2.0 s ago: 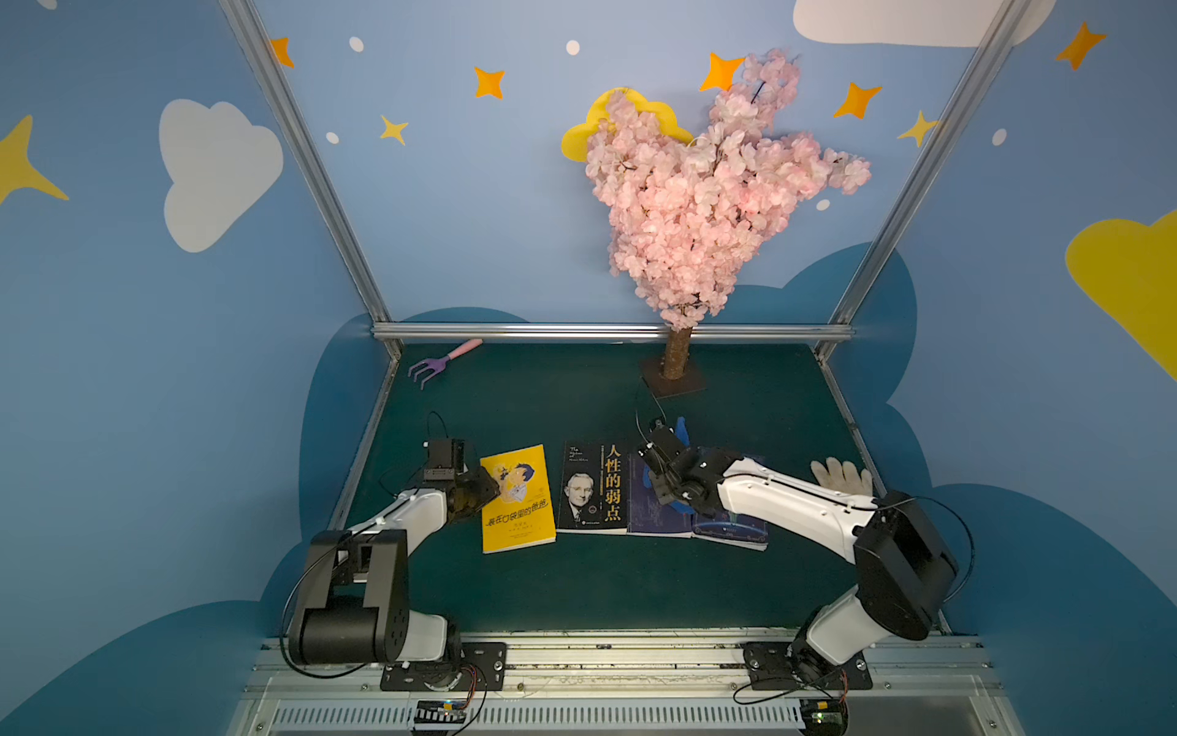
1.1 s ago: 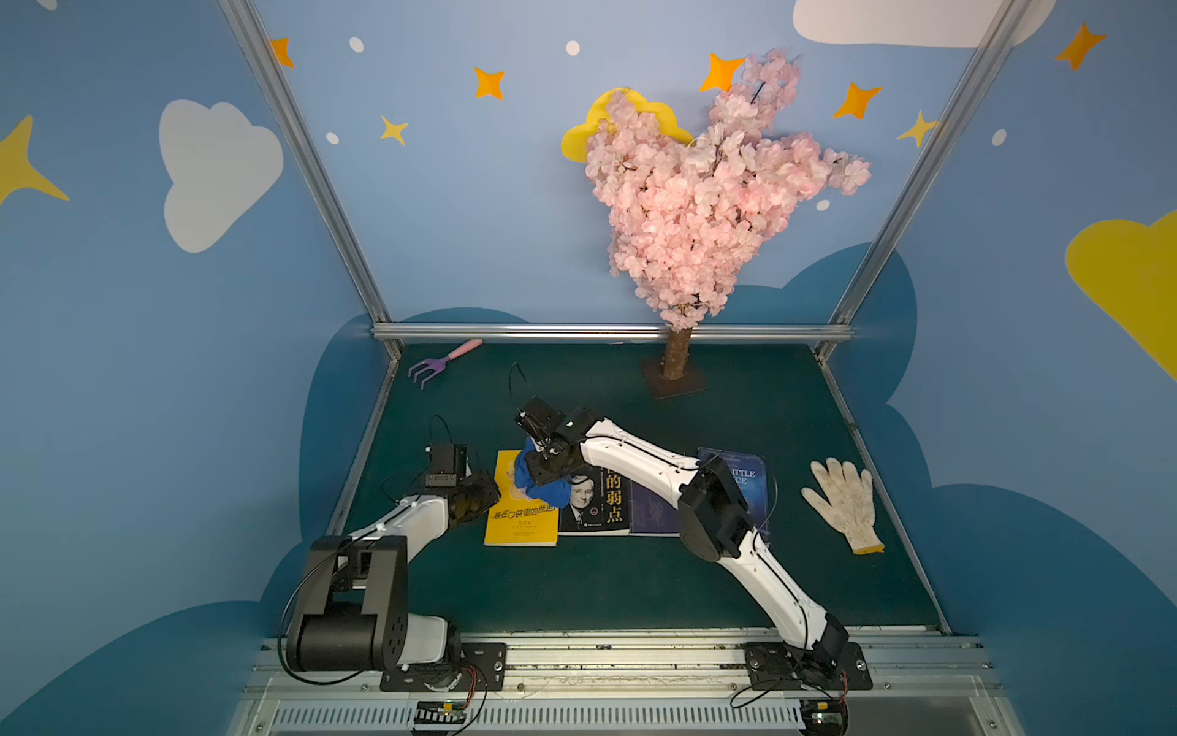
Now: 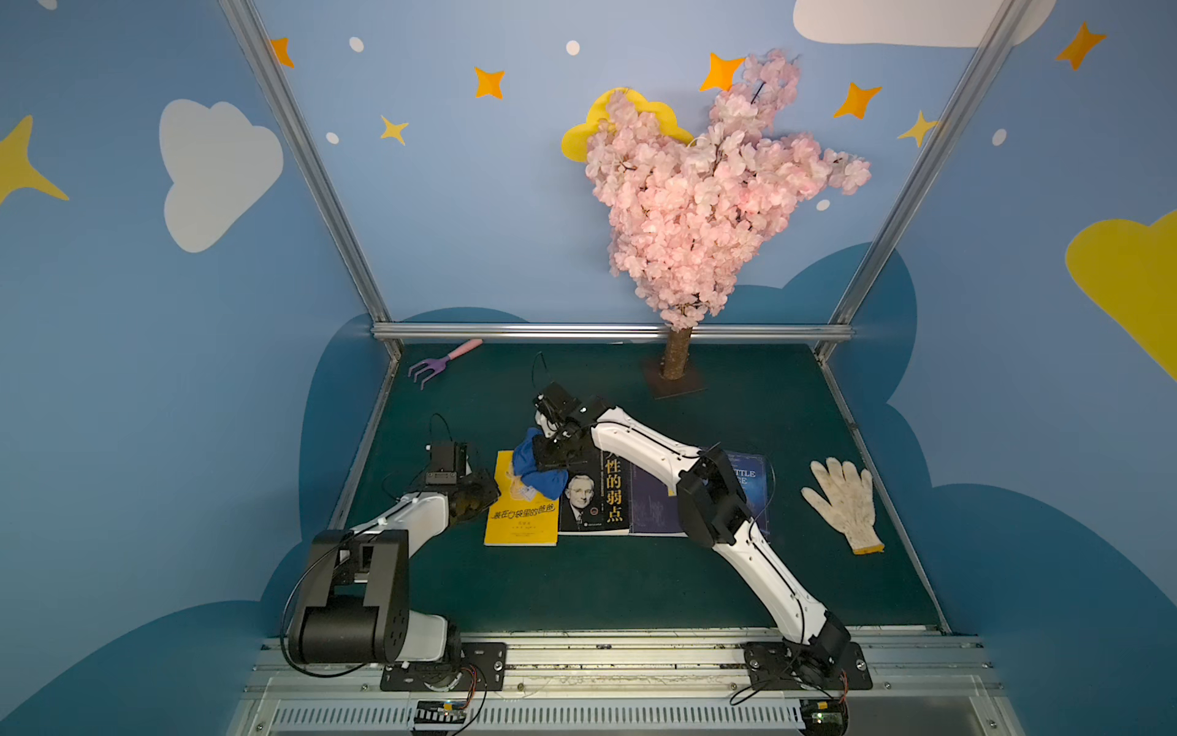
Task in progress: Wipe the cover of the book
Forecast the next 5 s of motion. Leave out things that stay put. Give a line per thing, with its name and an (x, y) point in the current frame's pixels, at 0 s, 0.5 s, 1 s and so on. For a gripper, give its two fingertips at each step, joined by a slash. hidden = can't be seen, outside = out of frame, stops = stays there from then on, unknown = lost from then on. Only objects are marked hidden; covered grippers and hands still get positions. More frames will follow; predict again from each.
blue cloth: (539, 466) (542, 510) (540, 502) (543, 483) (549, 463) (548, 466) (540, 473) (532, 478) (532, 486) (544, 480) (555, 481)
yellow book: (522, 497) (522, 497) (522, 497) (522, 497) (522, 497) (522, 497) (522, 497) (522, 497) (526, 498) (538, 497) (546, 495)
black portrait book: (594, 488) (594, 488) (594, 488) (594, 488) (594, 488) (594, 488) (594, 488) (594, 488) (598, 488) (611, 488) (618, 486)
right gripper: (541, 467)/(548, 464) (537, 515)/(544, 512) (535, 509)/(542, 506) (538, 490)/(546, 486) (546, 467)/(553, 463) (545, 470)/(552, 466) (536, 477)/(543, 474) (528, 484)/(535, 480) (528, 492)/(535, 489) (539, 487)/(546, 483) (548, 487)/(555, 483)

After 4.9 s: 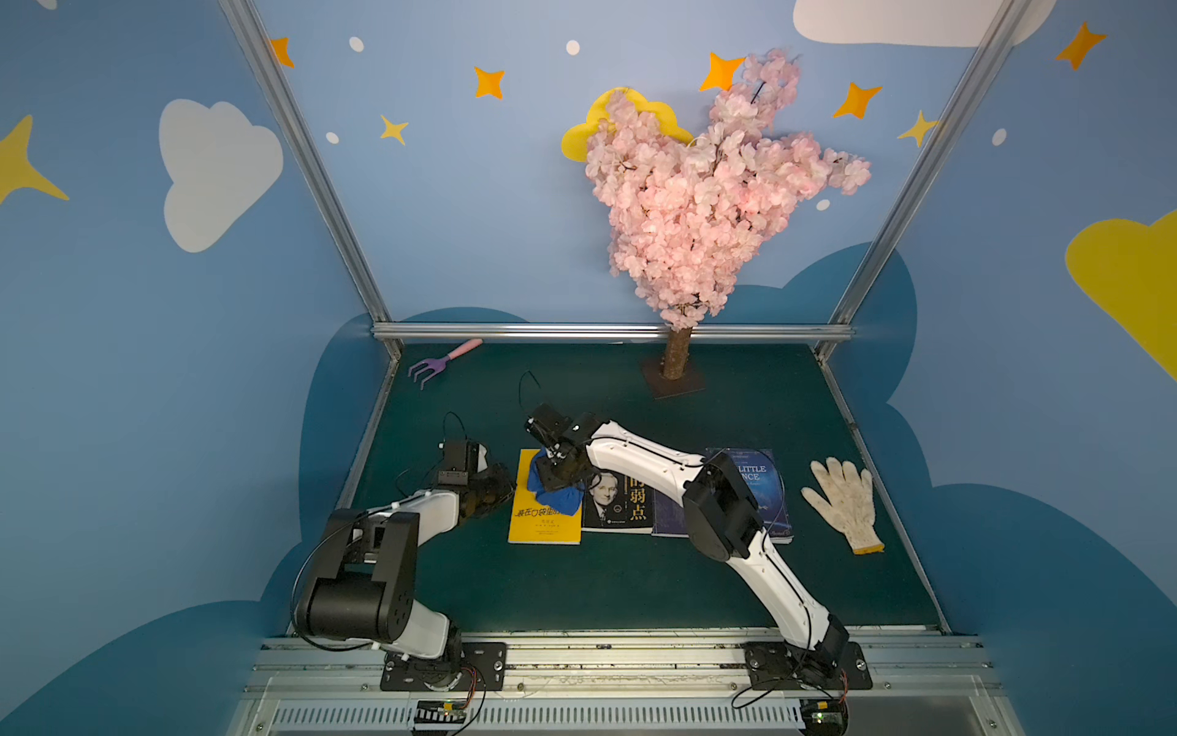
blue cloth: (555, 484) (554, 466) (546, 489) (554, 473) (550, 496) (547, 511) (561, 509) (550, 516) (554, 497) stops
right gripper: (548, 489)/(555, 486) (548, 467)/(555, 464) (541, 495)/(548, 491) (548, 477)/(555, 473) (543, 500)/(550, 497) (539, 515)/(546, 512) (554, 513)/(561, 509) (543, 519)/(550, 515) (547, 499)/(554, 496) stops

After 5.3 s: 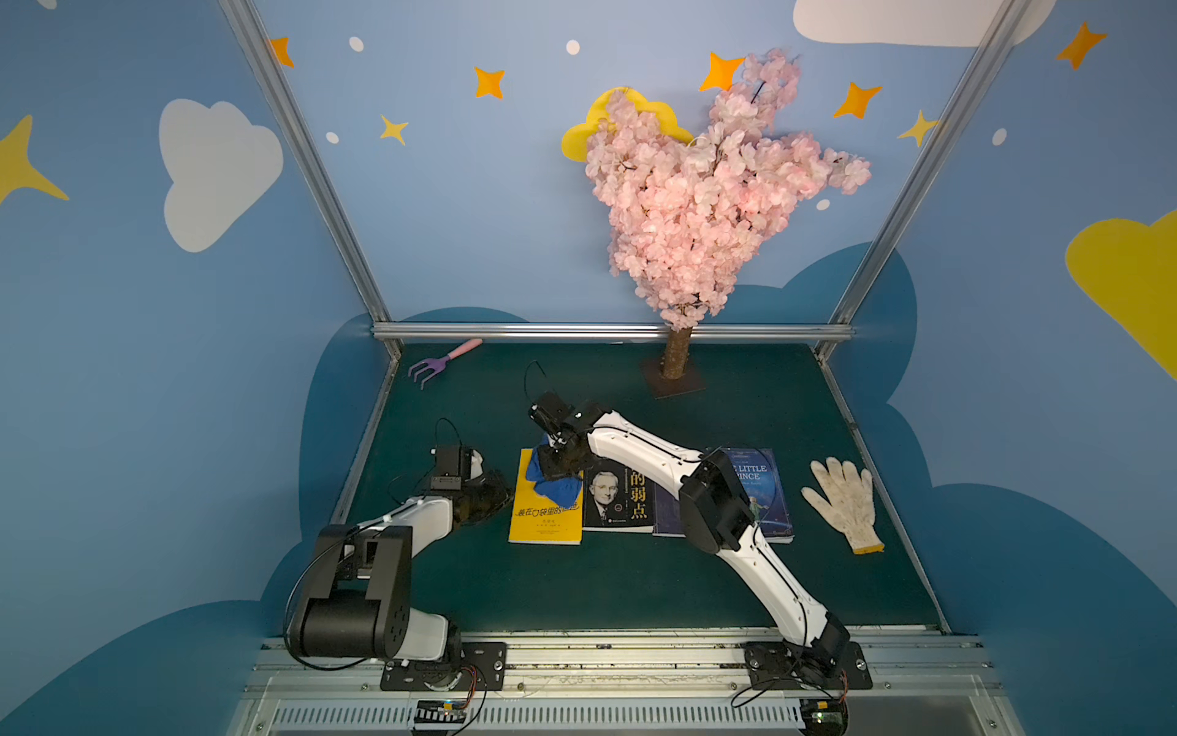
blue cloth: (554, 477) (560, 502) (571, 488) (592, 499) (624, 473) (655, 446) (678, 427) stops
right gripper: (546, 477)/(554, 473) (549, 505)/(557, 501) (560, 491)/(567, 487) (581, 501)/(589, 498) (621, 471)/(630, 469) (661, 440)/(670, 441) (697, 427)/(712, 431) (731, 455)/(753, 462) (754, 473)/(776, 480) (758, 479)/(783, 484) (761, 485)/(786, 488)

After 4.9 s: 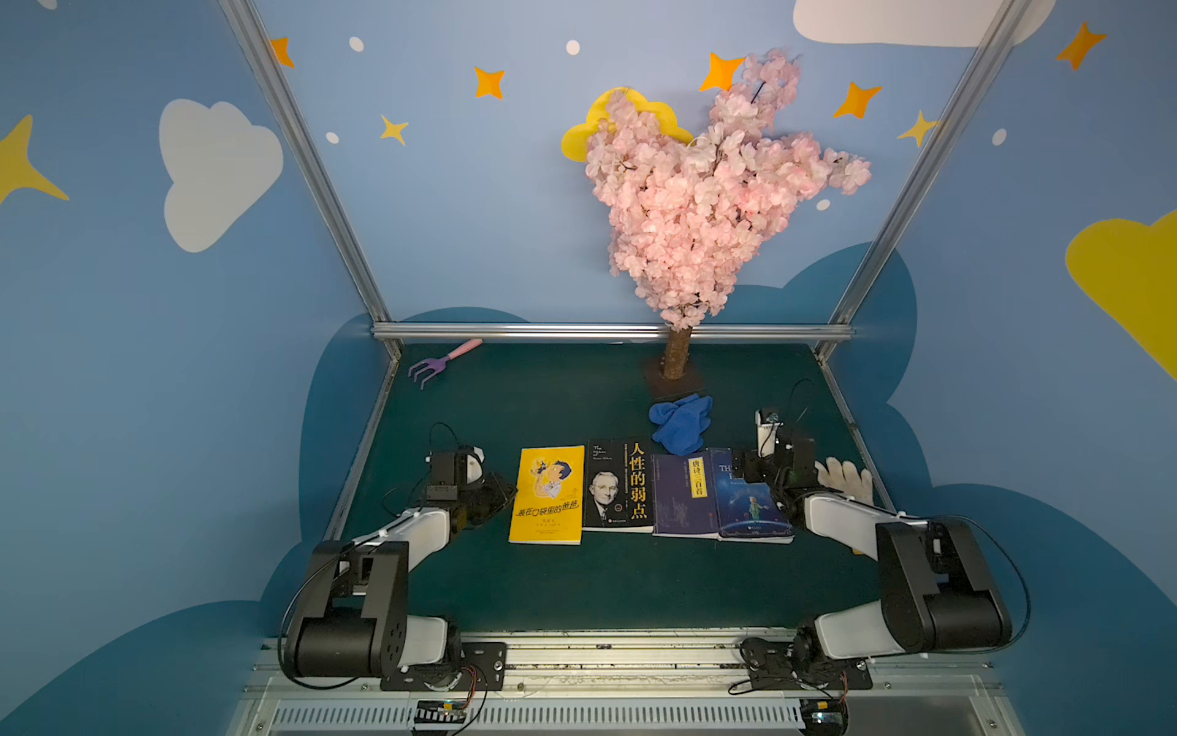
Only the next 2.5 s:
left gripper: (509, 491)/(509, 500) (509, 488)/(509, 497) (482, 464)/(487, 471) (469, 485)/(476, 488) (468, 484)/(475, 486) (471, 470)/(478, 472)

